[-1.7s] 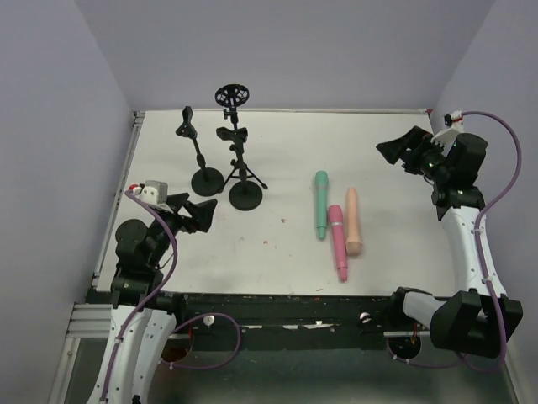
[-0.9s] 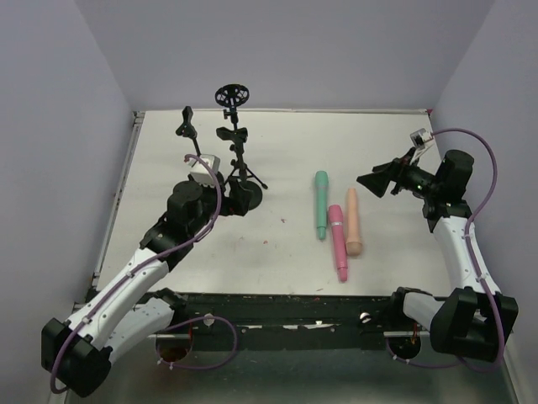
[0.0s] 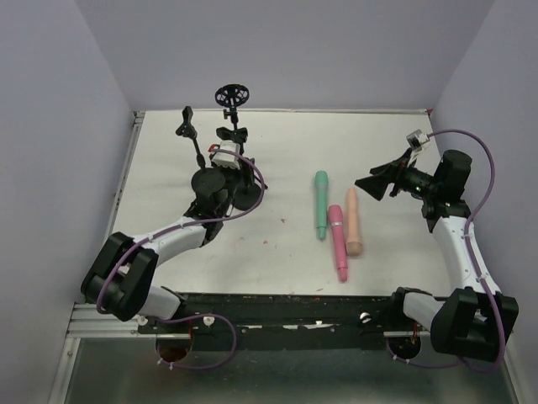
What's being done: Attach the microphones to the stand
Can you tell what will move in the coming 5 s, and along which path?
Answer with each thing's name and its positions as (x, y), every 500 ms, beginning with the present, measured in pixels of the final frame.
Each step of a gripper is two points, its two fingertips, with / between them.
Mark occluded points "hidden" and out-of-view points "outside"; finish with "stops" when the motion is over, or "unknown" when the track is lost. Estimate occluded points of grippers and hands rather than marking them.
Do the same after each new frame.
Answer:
black round-base microphone stand with spring clip: (241, 171) (247, 177) (272, 190) (292, 201) (295, 205) stops
peach microphone: (353, 223) (353, 223) (353, 223) (353, 223) (353, 223) (353, 223) (353, 223) (355, 223) (361, 223) (362, 221) (372, 206)
robot's left gripper: (235, 155)/(253, 158) (245, 158)/(245, 158) (285, 181)/(285, 181) (300, 186)/(303, 187) (279, 188)/(303, 201) (238, 197)/(263, 213) (217, 212)/(243, 230) (213, 212)/(239, 230) (215, 212)/(240, 231) (218, 214)/(242, 233) (234, 222)/(253, 237)
robot's right gripper: (357, 181)/(371, 170) (356, 182)/(370, 172) (356, 183)/(370, 173) (356, 184)/(369, 174) (356, 185)/(370, 175) (351, 190)/(368, 182) (344, 207)/(366, 203) (347, 210)/(365, 209) (353, 206)/(362, 207) (350, 206)/(365, 206) (356, 206)/(365, 206)

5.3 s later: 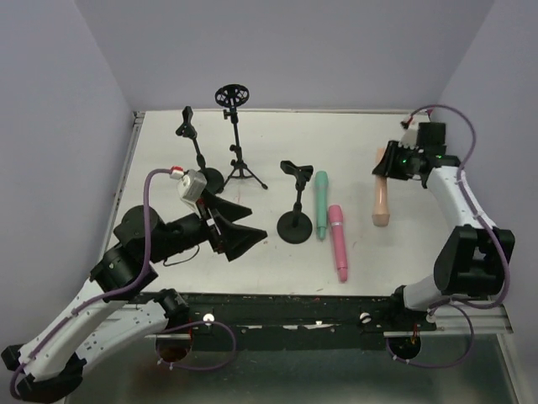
peach microphone: (381, 189) (393, 121) (388, 123) (386, 125) (383, 127) (314, 163) (281, 240) (282, 274) (292, 277) (294, 278) (296, 284)
robot's left gripper: (252, 210)/(266, 231) (332, 140)/(354, 156) (368, 132)/(395, 143) (380, 141)/(398, 145) (382, 142)/(392, 144) (310, 158)/(318, 165) (275, 262)/(279, 268) (274, 290)/(277, 294) (289, 289)/(293, 292) (290, 287)/(294, 291) (287, 282)/(294, 288)
robot's right gripper: (373, 172)/(382, 174) (389, 98)/(396, 99) (384, 98)/(388, 100) (382, 101)/(385, 103) (378, 108)/(389, 106) (374, 156)/(390, 130) (364, 209)/(370, 172) (343, 249)/(335, 213) (330, 282)/(311, 252) (324, 281)/(312, 263) (323, 279)/(315, 268)

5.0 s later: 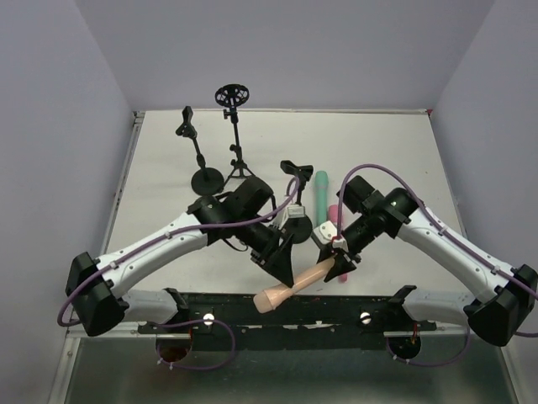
peach microphone: (296, 284) (301, 255) (297, 165) (290, 159) (286, 156) (286, 156) (276, 162) (235, 199) (230, 231) stops
robot's left gripper: (285, 278)/(293, 285) (245, 228)/(258, 252) (221, 190)/(235, 211) (282, 156)/(300, 171) (279, 136)/(290, 141) (286, 137)/(293, 139) (270, 138)/(278, 143) (234, 176)/(245, 187) (235, 213)/(246, 224) (235, 211)/(245, 222) (237, 209)/(248, 219)
robot's right gripper: (324, 280)/(316, 269) (328, 262)/(323, 250) (324, 189)/(322, 178) (314, 178)/(311, 171) (315, 182)/(311, 174) (315, 185)/(312, 177) (320, 193)/(312, 171) (326, 199)/(331, 170) (316, 220)/(319, 192) (297, 210)/(298, 188) (293, 200)/(292, 196)

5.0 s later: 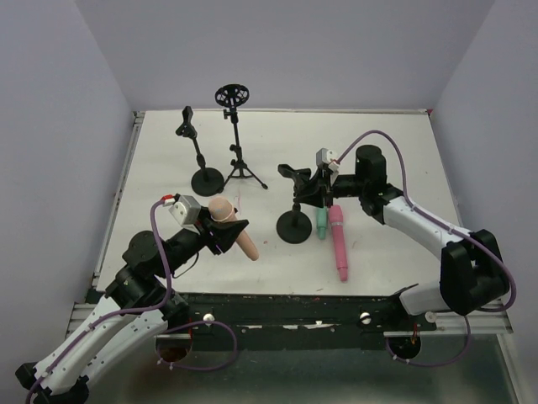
black round-base microphone stand with spring clip: (295, 206) (294, 222) (293, 225) stops
peach microphone: (233, 228) (234, 227) (235, 218) (238, 213) (239, 217) (245, 207) (250, 196) (255, 190) (259, 186) (263, 183) (272, 182)
robot's left gripper: (237, 209)/(248, 219) (238, 209)/(249, 219) (241, 201)/(252, 213) (246, 196)/(256, 208) (246, 200)/(256, 212) (252, 193)/(262, 204) (255, 177)/(266, 189) (261, 173)/(272, 186) (265, 170)/(276, 183) (268, 168)/(278, 182) (282, 165)/(290, 180)
robot's right gripper: (293, 200)/(293, 195) (292, 217)/(290, 211) (304, 223)/(301, 194) (307, 213)/(305, 182) (299, 219)/(295, 188) (295, 215)/(293, 190) (295, 217)/(293, 192) (294, 212)/(293, 197) (295, 218)/(293, 193) (295, 213)/(294, 198) (297, 216)/(295, 200)

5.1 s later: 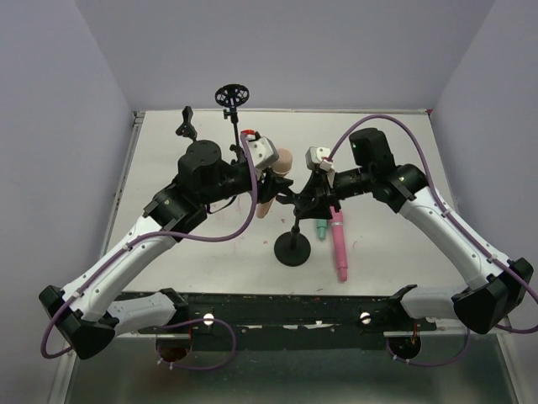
peach microphone: (275, 182) (269, 187) (256, 190) (252, 193) (257, 190) (267, 188) (277, 190) (280, 192) stops
robot's left gripper: (285, 166)/(294, 181) (287, 169)/(295, 184) (265, 171)/(275, 186) (262, 173)/(272, 187) (267, 172)/(277, 185) (282, 166)/(292, 180) (292, 170)/(300, 184) (295, 173)/(303, 186) stops
robot's right gripper: (297, 216)/(295, 201) (301, 222)/(298, 200) (305, 225)/(304, 195) (298, 223)/(298, 196) (297, 211)/(296, 204) (298, 213)/(297, 203) (298, 214)/(297, 203) stops

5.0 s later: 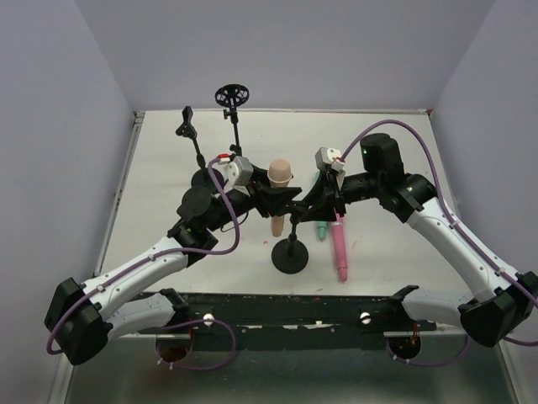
black round-base microphone stand with spring clip: (291, 235) (291, 235) (292, 237) (292, 238) (291, 240) (291, 240) (291, 240) (293, 232) (319, 181) (380, 141) (401, 134)
peach microphone: (278, 196) (280, 194) (282, 194) (280, 196) (277, 198) (277, 198) (276, 197) (280, 182) (318, 118) (397, 80) (419, 77)
robot's left gripper: (293, 175)/(301, 186) (296, 173)/(305, 184) (297, 174)/(306, 185) (290, 171)/(307, 191) (264, 173)/(286, 198) (219, 203)/(244, 220) (217, 206)/(242, 220) (215, 206)/(240, 220) (211, 206)/(236, 220) stops
robot's right gripper: (300, 217)/(298, 206) (300, 217)/(298, 207) (302, 223)/(299, 202) (310, 231)/(306, 202) (311, 243)/(306, 216) (297, 233)/(292, 210) (291, 229)/(288, 219) (291, 222)/(288, 214) (322, 154)/(323, 147) (399, 114)/(405, 111) (407, 109)/(414, 106)

